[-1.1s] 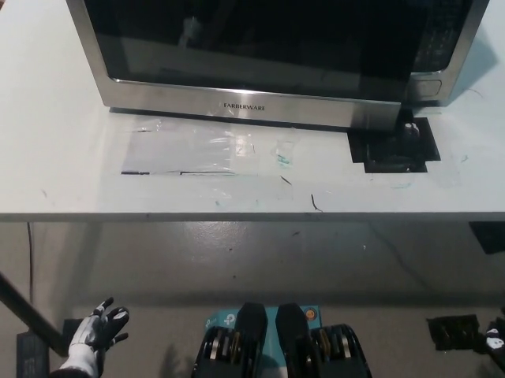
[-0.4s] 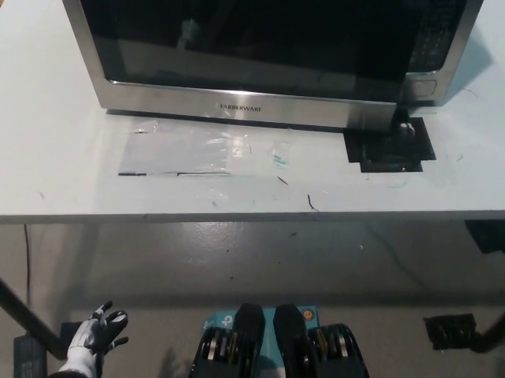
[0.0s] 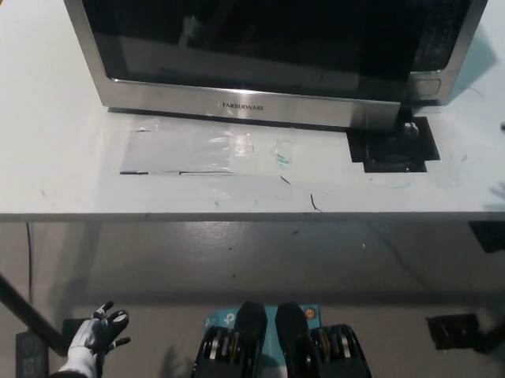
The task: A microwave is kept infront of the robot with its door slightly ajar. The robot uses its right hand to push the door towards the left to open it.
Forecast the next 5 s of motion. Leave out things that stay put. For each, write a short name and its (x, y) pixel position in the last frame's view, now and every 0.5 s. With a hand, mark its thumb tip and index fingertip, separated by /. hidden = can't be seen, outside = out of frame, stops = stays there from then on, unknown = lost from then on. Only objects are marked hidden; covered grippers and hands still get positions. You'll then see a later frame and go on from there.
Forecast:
microwave door with steel frame: (251, 55) (251, 55) (251, 55) (245, 55) (238, 58) (237, 74) (229, 103) (168, 144) (104, 156) (58, 147) (44, 165)
right robot hand: outside (462, 68)/(472, 43) (440, 55)/(459, 35) (414, 39)/(434, 23) (406, 57)/(418, 39) (396, 97)/(406, 70) (361, 175)/(369, 138) (316, 223)/(321, 191) (344, 228)/(349, 202) (417, 228)/(426, 201) (473, 312)/(485, 281)

